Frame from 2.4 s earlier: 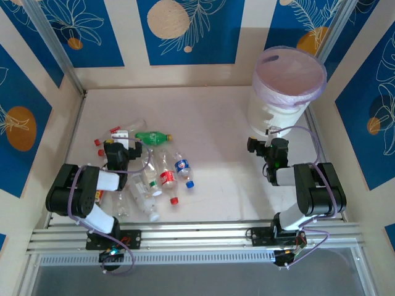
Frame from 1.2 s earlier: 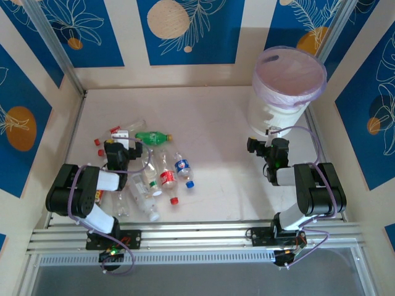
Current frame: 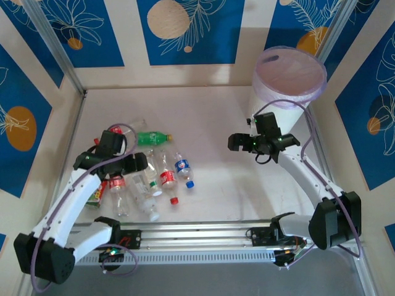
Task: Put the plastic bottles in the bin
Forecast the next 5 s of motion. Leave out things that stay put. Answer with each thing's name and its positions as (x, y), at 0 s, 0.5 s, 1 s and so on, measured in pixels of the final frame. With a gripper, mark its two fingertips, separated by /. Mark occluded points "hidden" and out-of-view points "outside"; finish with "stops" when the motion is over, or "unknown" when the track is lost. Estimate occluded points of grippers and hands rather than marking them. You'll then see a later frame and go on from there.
large clear bottle with white cap: (143, 196) (143, 196) (143, 196) (142, 194) (152, 171) (182, 140) (198, 131) (203, 129) (227, 101) (271, 60) (284, 60)
robot's left gripper: (124, 168)/(143, 163) (129, 199)/(146, 191) (135, 200)/(151, 192) (137, 197)/(149, 190) (144, 173)/(155, 167) (180, 137)/(188, 131) (196, 133)/(203, 127) (197, 132)/(207, 125) (174, 126)/(187, 117) (150, 155)/(169, 148) (142, 166)/(162, 160)
robot's right gripper: (232, 143)/(253, 145) (229, 143)/(250, 144) (230, 142)/(250, 144) (227, 142)/(247, 144) (218, 146)/(234, 145) (198, 155)/(207, 153) (194, 145)/(204, 144) (195, 139)/(203, 139) (214, 120)/(225, 118) (263, 69)/(278, 70) (285, 69)/(300, 72)

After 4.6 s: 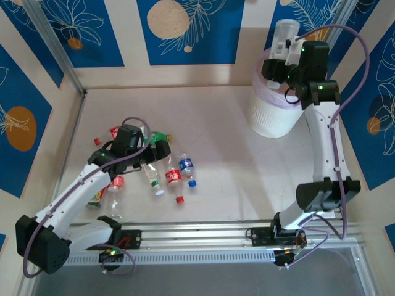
large clear bottle with white cap: (281, 52) (285, 62) (289, 73) (286, 82) hidden hidden hidden hidden hidden hidden hidden
clear bottle with green neck band: (151, 173) (151, 173) (151, 173) (151, 173) (151, 173) (151, 173) (151, 173) (152, 170) (170, 150) (184, 139) (191, 137)
robot's left gripper: (149, 157)/(167, 150) (142, 167)/(161, 161) (140, 171)/(160, 165) (140, 176)/(159, 169) (140, 177)/(160, 171) (139, 173)/(159, 166) (141, 169)/(157, 163) (144, 167)/(154, 163) (154, 148)/(164, 143) (184, 130)/(191, 124) (189, 130)/(195, 123)
robot's right gripper: (267, 66)/(283, 67) (286, 72)/(300, 74) (282, 84)/(295, 86) (277, 91)/(292, 93) (273, 91)/(293, 93) (281, 73)/(305, 75) (264, 95)/(287, 96) (248, 124)/(268, 123) (229, 130)/(244, 129) (197, 144)/(208, 143) (189, 143)/(198, 143)

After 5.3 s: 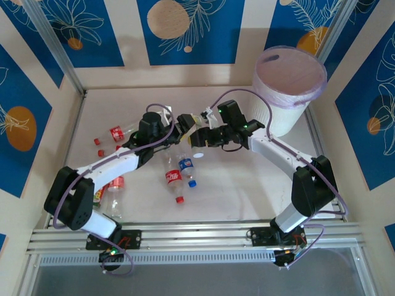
clear bottle with green neck band: (196, 136) (211, 123) (254, 86) (291, 60) (293, 74) (288, 83) hidden hidden hidden hidden hidden
robot's left gripper: (189, 130)/(196, 121) (171, 132)/(181, 120) (151, 154)/(168, 146) (149, 171)/(166, 165) (150, 177)/(167, 172) (151, 179)/(168, 173) (152, 179)/(168, 174) (151, 179)/(170, 174) (156, 174)/(174, 168) (160, 161)/(175, 154) (161, 160)/(175, 153)
robot's right gripper: (190, 142)/(198, 142) (202, 131)/(210, 130) (250, 83)/(262, 82) (284, 67)/(296, 69) (285, 81)/(296, 83) (279, 91)/(290, 93) (274, 99)/(287, 102) (271, 98)/(289, 102) (276, 81)/(297, 83) (276, 85)/(300, 87) (259, 111)/(280, 113)

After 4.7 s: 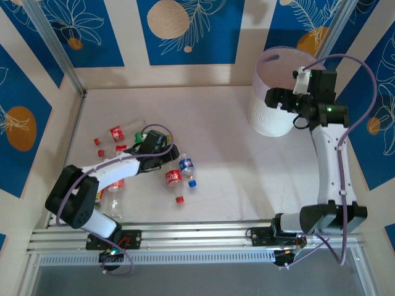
Coca-Cola bottle with red cap: (173, 175) (173, 175) (172, 175) (180, 164) (188, 154) (196, 143) (198, 142) (211, 121) (272, 62) (292, 59) (291, 72)
robot's left gripper: (160, 159)/(174, 152) (162, 160)/(175, 154) (164, 160)/(173, 155) (167, 145)/(175, 141) (188, 129)/(193, 125) (192, 125)/(196, 121) (190, 128)/(199, 119) (176, 132)/(187, 123) (171, 156)/(184, 147) (164, 162)/(179, 155) (165, 164)/(181, 158)
robot's right gripper: (270, 96)/(293, 100) (253, 116)/(273, 118) (250, 121)/(268, 122) (227, 132)/(242, 131) (195, 149)/(207, 148) (192, 149)/(200, 149) (194, 148)/(202, 147) (207, 129)/(215, 128) (262, 70)/(273, 71) (288, 66)/(299, 68) (283, 82)/(292, 83)

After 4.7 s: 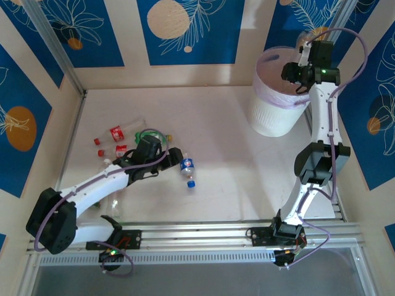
Coca-Cola bottle with red cap: (295, 64) (288, 80) (283, 90) (281, 96) stops
small Pepsi bottle with blue cap: (188, 168) (188, 168) (188, 168) (188, 168) (188, 168) (188, 168) (188, 168) (190, 166) (198, 158) (204, 152) (208, 148)
robot's left gripper: (165, 163)/(180, 156) (166, 165)/(181, 158) (166, 166)/(182, 160) (166, 167)/(182, 160) (167, 166)/(185, 160) (172, 159)/(190, 153) (177, 160)/(191, 156) (179, 159)/(190, 155) (191, 150)/(200, 146) (198, 142)/(205, 137) (197, 144)/(205, 138)
robot's right gripper: (287, 73)/(297, 75) (279, 89)/(289, 90) (274, 95)/(287, 97) (271, 93)/(290, 97) (276, 73)/(297, 76) (271, 76)/(296, 77) (247, 116)/(267, 115) (230, 148)/(246, 148) (213, 157)/(226, 157) (200, 159)/(211, 161) (200, 158)/(208, 159)

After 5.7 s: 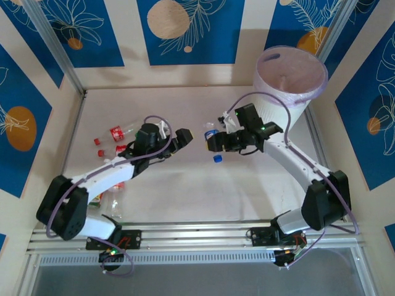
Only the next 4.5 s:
small Pepsi bottle with blue cap: (213, 141) (249, 94) (286, 65) (296, 65) (295, 74) (293, 84) (290, 91) hidden hidden hidden
robot's left gripper: (180, 146)/(192, 136) (164, 154)/(181, 147) (157, 160)/(175, 153) (153, 164)/(172, 158) (152, 165)/(171, 159) (152, 166)/(171, 160) (151, 166)/(170, 160) (150, 167)/(169, 161) (147, 168)/(167, 163) (133, 160)/(156, 158)
robot's right gripper: (208, 147)/(217, 147) (242, 102)/(254, 100) (279, 73)/(292, 74) (289, 71)/(302, 72) (289, 79)/(301, 81) (284, 89)/(296, 91) (281, 97)/(292, 99) (279, 97)/(293, 98) (276, 88)/(297, 91) (284, 68)/(310, 70)

